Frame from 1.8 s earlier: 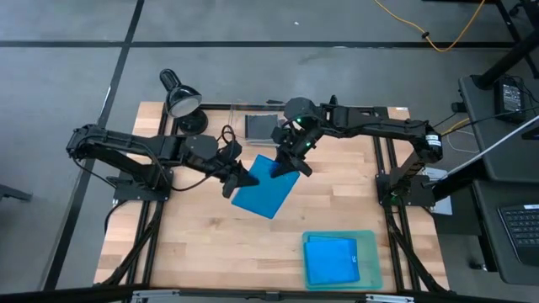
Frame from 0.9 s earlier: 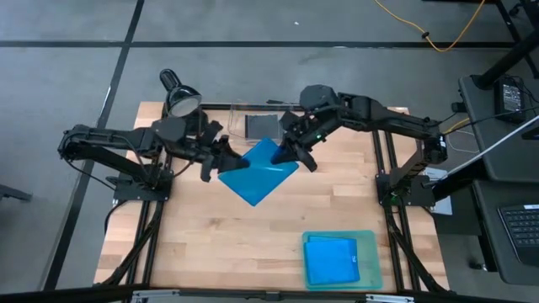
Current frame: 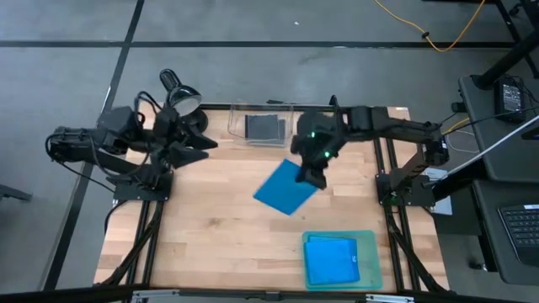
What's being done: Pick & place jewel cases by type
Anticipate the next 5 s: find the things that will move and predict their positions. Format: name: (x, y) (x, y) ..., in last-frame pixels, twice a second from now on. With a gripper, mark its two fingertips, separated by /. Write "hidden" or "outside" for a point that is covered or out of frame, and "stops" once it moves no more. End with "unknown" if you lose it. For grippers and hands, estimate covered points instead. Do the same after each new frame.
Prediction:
blue jewel case: (287, 188) (320, 207) (344, 237) (341, 254) (333, 259) (332, 260) stops
robot's left gripper: (217, 144)/(208, 153) (222, 156)/(218, 167) (222, 157)/(217, 169) (221, 163)/(214, 175) (221, 163)/(214, 175) (221, 163)/(214, 175) (222, 161)/(215, 173) (222, 161)/(215, 173) (222, 159)/(217, 171) (223, 158)/(218, 170) (224, 150)/(222, 161)
robot's right gripper: (296, 180)/(296, 178) (327, 207)/(328, 204) (356, 233)/(358, 232) (346, 255)/(348, 254) (333, 267)/(335, 266) (325, 261)/(328, 261) (328, 265)/(331, 264) (326, 270)/(333, 267) (339, 263)/(349, 259) (348, 261)/(358, 257) (308, 185)/(313, 181)

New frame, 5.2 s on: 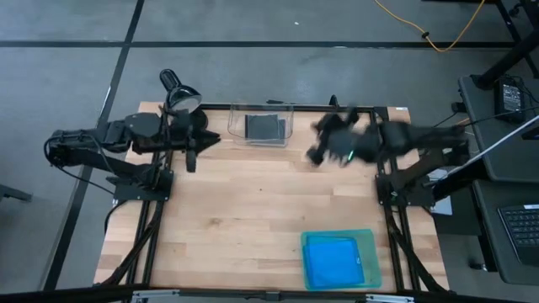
robot's left gripper: (221, 137)/(222, 141) (201, 139)/(201, 139) (218, 161)/(218, 161) (217, 164)/(217, 164) stops
robot's right gripper: (309, 130)/(310, 130) (366, 103)/(366, 103) (351, 139)/(351, 139) (350, 138)/(350, 137) (351, 134)/(351, 134) (340, 157)/(340, 157) (339, 174)/(339, 174) (335, 179)/(335, 178) stops

